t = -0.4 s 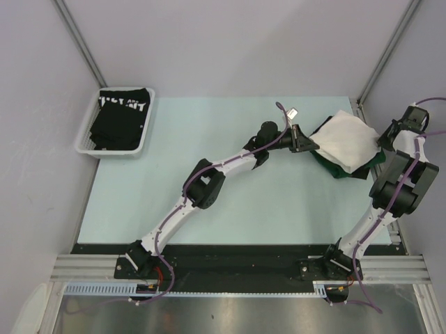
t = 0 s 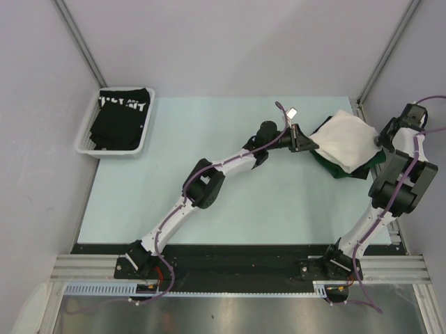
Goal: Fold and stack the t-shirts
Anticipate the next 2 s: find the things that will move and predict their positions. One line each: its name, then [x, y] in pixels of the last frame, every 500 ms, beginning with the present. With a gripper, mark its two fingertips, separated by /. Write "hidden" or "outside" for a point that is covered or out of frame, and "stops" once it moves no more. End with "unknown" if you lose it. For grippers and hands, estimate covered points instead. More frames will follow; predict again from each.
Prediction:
robot's left gripper: [318, 146]/[318, 146] [312, 146]/[319, 145] [284, 134]/[294, 133] [223, 128]/[243, 133] [179, 139]/[204, 140]
robot's right gripper: [381, 144]/[391, 150] [393, 122]/[410, 132] [351, 79]/[376, 88] [280, 122]/[304, 123] [256, 132]/[279, 127]

